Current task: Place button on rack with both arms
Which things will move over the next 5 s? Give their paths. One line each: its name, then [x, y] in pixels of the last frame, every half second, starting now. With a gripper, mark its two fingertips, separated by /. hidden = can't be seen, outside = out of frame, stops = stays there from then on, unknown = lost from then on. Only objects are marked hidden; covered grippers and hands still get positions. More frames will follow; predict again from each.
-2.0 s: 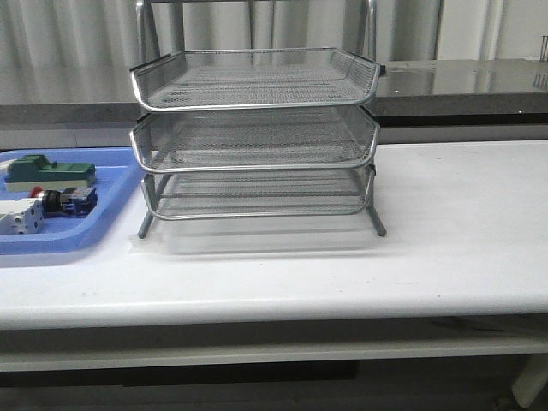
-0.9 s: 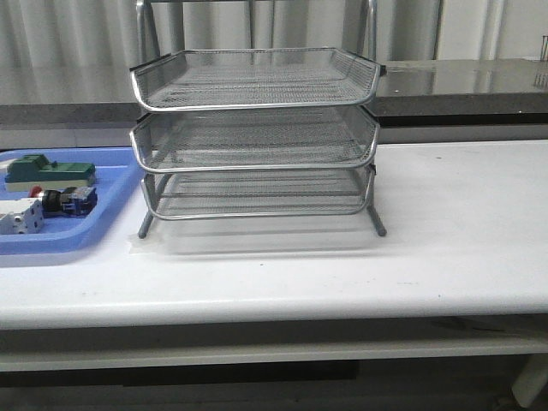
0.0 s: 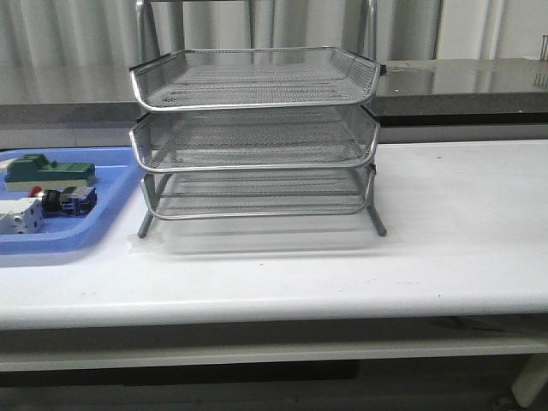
silver mesh tray: [254, 140] [254, 140] [254, 140] [254, 140] [254, 140] [254, 140] [254, 140] [254, 140] [254, 143] [249, 163] [243, 181]
robot's right gripper: outside outside [499, 109]/[544, 134] [424, 109]/[457, 141] [384, 132]/[409, 164] [371, 124]/[394, 155] [330, 140]/[351, 168] [332, 157]/[345, 173] [334, 167]/[343, 179] [336, 225]/[344, 238] [331, 265]/[344, 289]

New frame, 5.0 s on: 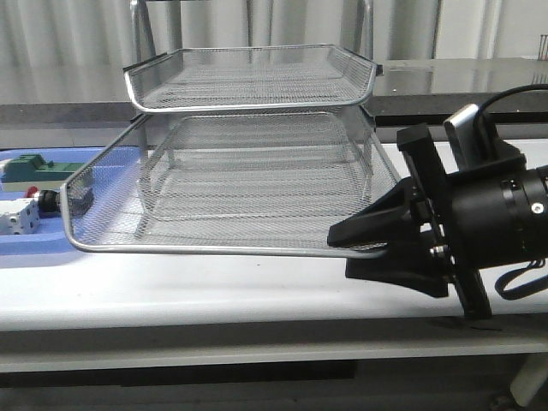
robot's right gripper: [329, 263]/[344, 290] [326, 266]/[354, 317] [351, 224]/[388, 270] [388, 182]/[431, 226] [462, 146]/[517, 181] outside outside outside stops

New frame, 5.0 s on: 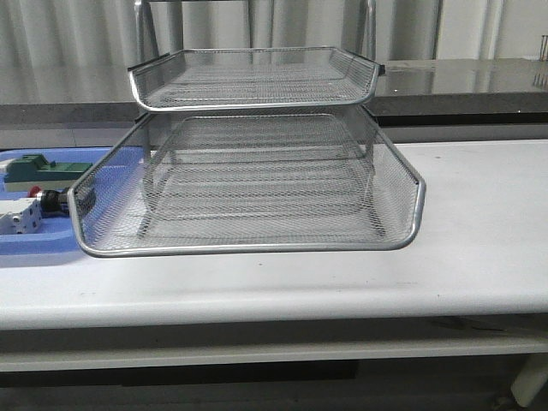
red push button switch: [63, 201] [63, 201] [63, 201] [63, 201] [63, 201] [63, 201] [62, 201] [62, 202] [56, 200] [45, 183] [32, 111]
robot's left gripper: outside outside outside outside/[24, 127] [59, 139]/[79, 169] [61, 165]/[76, 195] [63, 189]/[75, 221] [65, 195]/[75, 221] [65, 199]/[71, 216] [52, 186]/[56, 201] [32, 119]/[39, 135]

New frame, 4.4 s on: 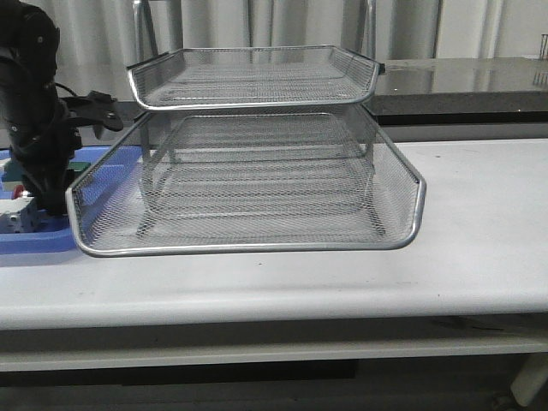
red push button switch: [48, 198] [35, 126] [22, 54] [41, 3] [180, 16] [246, 91] [253, 135] [254, 153] [257, 169] [259, 181] [259, 181]
robot's left gripper: [56, 194]/[60, 209] [38, 133]/[44, 149] [13, 34]/[24, 50] outside outside/[198, 0] [262, 89]/[272, 104] [261, 134]/[270, 149] [259, 133]/[270, 152] [258, 133]/[270, 154] [231, 61]/[249, 76] outside

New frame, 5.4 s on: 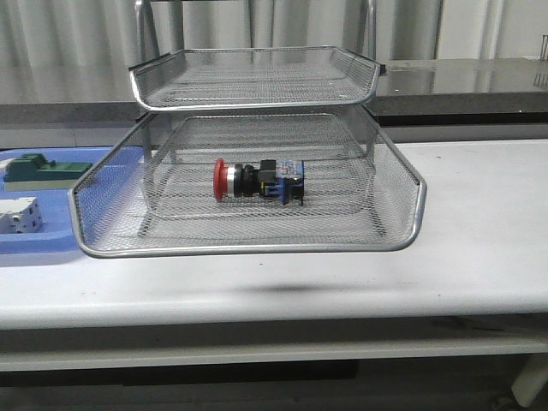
robot's right gripper: outside outside outside outside outside outside outside [414, 216]/[414, 216] [276, 322]/[276, 322] [261, 316]/[261, 316] [263, 301]/[263, 301]

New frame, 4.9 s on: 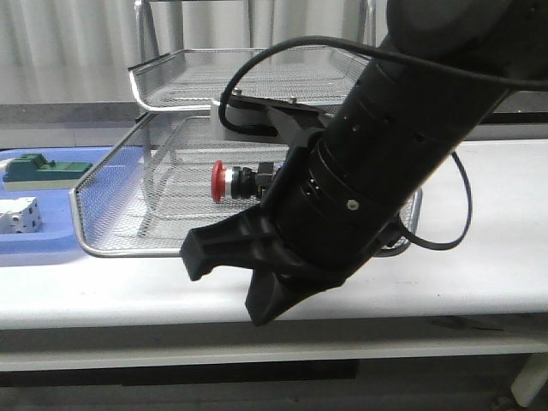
red push button switch: [256, 182] [260, 154] [264, 131] stops
silver mesh tray: [247, 183] [252, 158] [255, 138] stops
robot's right gripper: [260, 310]/[260, 310] [285, 211]/[285, 211] [288, 182]/[288, 182] [288, 148]/[288, 148] [389, 108]/[389, 108] outside outside outside outside outside outside

